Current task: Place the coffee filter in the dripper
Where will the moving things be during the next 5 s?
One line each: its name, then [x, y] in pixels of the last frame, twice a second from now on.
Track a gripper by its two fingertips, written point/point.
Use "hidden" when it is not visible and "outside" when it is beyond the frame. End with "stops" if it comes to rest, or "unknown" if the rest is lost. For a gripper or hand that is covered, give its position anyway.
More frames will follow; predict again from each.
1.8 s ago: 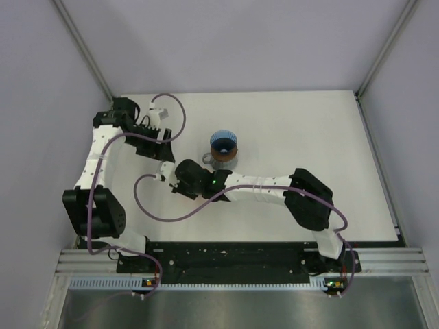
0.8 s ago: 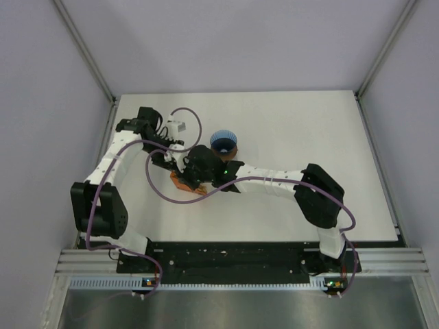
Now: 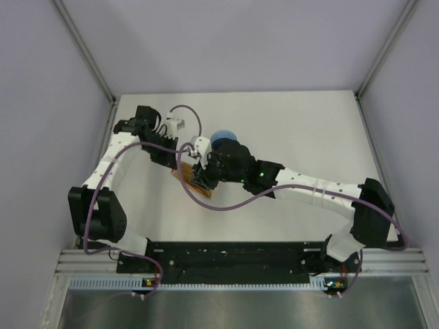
brown paper coffee filter: [193, 180] [193, 178] [193, 178] [193, 178] [193, 178] [193, 178] [193, 179] [193, 179] [191, 175] [193, 173] [208, 159]
orange coffee filter box: [191, 183] [193, 181] [192, 181] [191, 181] [191, 181] [191, 181] [192, 182] [193, 182] [189, 181] [189, 180] [182, 164]
robot's left gripper: [177, 168]/[177, 168] [179, 167]/[179, 167] [180, 167]/[180, 167] [180, 167]/[180, 167] [179, 167]/[179, 167] [180, 167]/[180, 167] [180, 167]/[180, 167] [180, 167]/[180, 167] [175, 167]/[175, 167] [173, 166]/[173, 166] [164, 156]/[164, 156]
robot's right gripper: [190, 179]/[192, 173] [199, 189]/[202, 184] [201, 192]/[203, 188] [201, 190]/[202, 188] [204, 192]/[206, 188] [202, 192]/[204, 188] [200, 190]/[201, 188] [200, 189]/[201, 188] [201, 184]/[201, 184] [202, 180]/[202, 179] [217, 165]/[217, 165]

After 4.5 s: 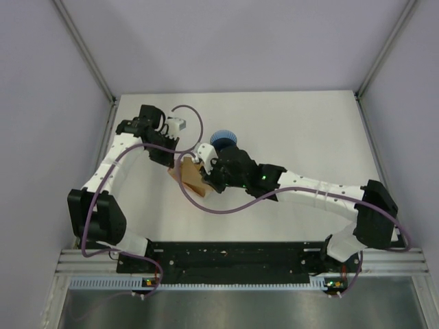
brown paper coffee filter: [193, 173] [208, 159] [221, 151] [222, 151] [220, 155] [217, 163] [213, 168] [210, 165] [199, 140] [193, 118] [195, 119]
orange coffee filter box: [189, 180] [182, 164] [177, 153] stops
robot's left gripper: [173, 166]/[173, 166] [164, 156]/[164, 156] [161, 140]/[161, 140] [158, 141]/[167, 144] [161, 128]/[177, 134] [199, 134]/[210, 146] [207, 155]/[214, 165] [207, 163]/[207, 163] [193, 136]/[193, 136] [183, 117]/[183, 117] [186, 123]/[186, 123]
robot's right gripper: [202, 180]/[202, 179] [217, 166]/[217, 165] [231, 160]/[231, 159] [233, 160]/[233, 160] [235, 163]/[235, 163] [226, 172]/[226, 171] [223, 174]/[223, 173] [221, 169]/[221, 168] [216, 168]/[229, 145] [214, 127]/[235, 125] [200, 123]/[216, 128]

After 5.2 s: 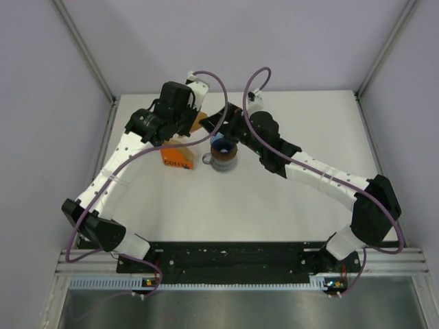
brown paper coffee filter: [196, 121] [200, 125] [203, 124] [215, 118] [223, 132] [222, 137] stops
robot's left gripper: [186, 123]/[186, 123] [190, 124]/[190, 124] [188, 122]/[188, 122] [202, 117]/[202, 117] [215, 127]/[220, 129] [215, 129]/[215, 129] [211, 136]/[211, 136] [215, 136]/[215, 136] [215, 137]/[215, 137] [208, 133]/[217, 137] [201, 131]/[212, 131]
robot's right gripper: [200, 121]/[216, 126] [199, 126]/[211, 132] [205, 130]/[205, 130] [226, 123]/[226, 123] [232, 130]/[233, 130] [231, 128]/[231, 128] [231, 132]/[235, 131] [225, 127]/[228, 126] [223, 133]/[223, 132] [223, 141]/[224, 141] [220, 140]/[221, 140]

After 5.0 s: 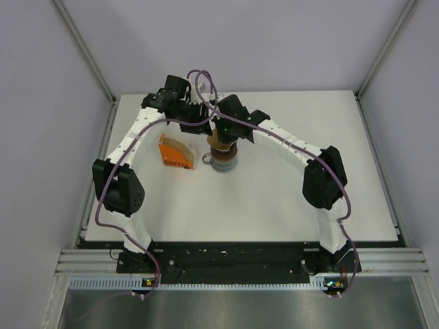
robot's left gripper: [202, 133]/[212, 134] [203, 141]/[211, 141] [204, 140]/[211, 139] [208, 139]/[208, 139] [212, 139]/[212, 139] [213, 140]/[213, 140] [212, 140]/[212, 140] [212, 140]/[213, 140] [209, 137]/[217, 138] [216, 140]/[217, 140] [217, 140]/[217, 140]
robot's right gripper: [219, 141]/[220, 140] [219, 146]/[220, 145] [217, 145]/[218, 145] [215, 147]/[216, 147] [217, 133]/[219, 132] [220, 130]/[231, 121] [218, 138]/[223, 128] [220, 140]/[221, 138] [220, 141]/[220, 139] [219, 144]/[221, 137] [218, 138]/[219, 133]

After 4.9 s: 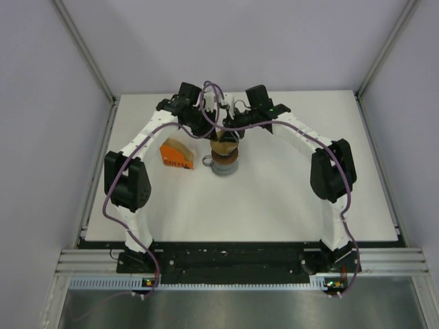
robot's right gripper: [218, 141]/[220, 134] [218, 135]/[219, 133] [218, 135]/[219, 134] [219, 136]/[219, 134] [220, 141]/[221, 134] [220, 140]/[220, 139] [221, 142]/[222, 137] [221, 142]/[223, 135] [222, 135]/[228, 126] [228, 135]/[237, 128] [230, 139]/[238, 135]

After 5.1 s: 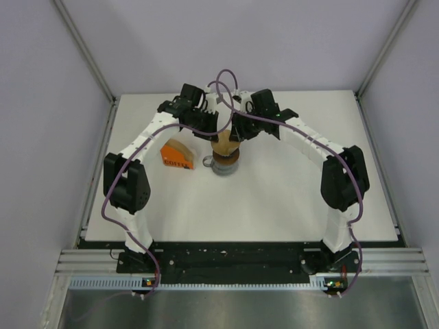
robot's right gripper: [230, 140]/[237, 136] [230, 140]/[238, 136] [233, 142]/[234, 141] [230, 144]/[240, 140] [235, 134]/[244, 120] [233, 161]/[232, 139] [228, 163]/[227, 143] [226, 160]/[226, 156] [227, 162]/[226, 156] [226, 165]/[225, 154] [224, 158]/[224, 157]

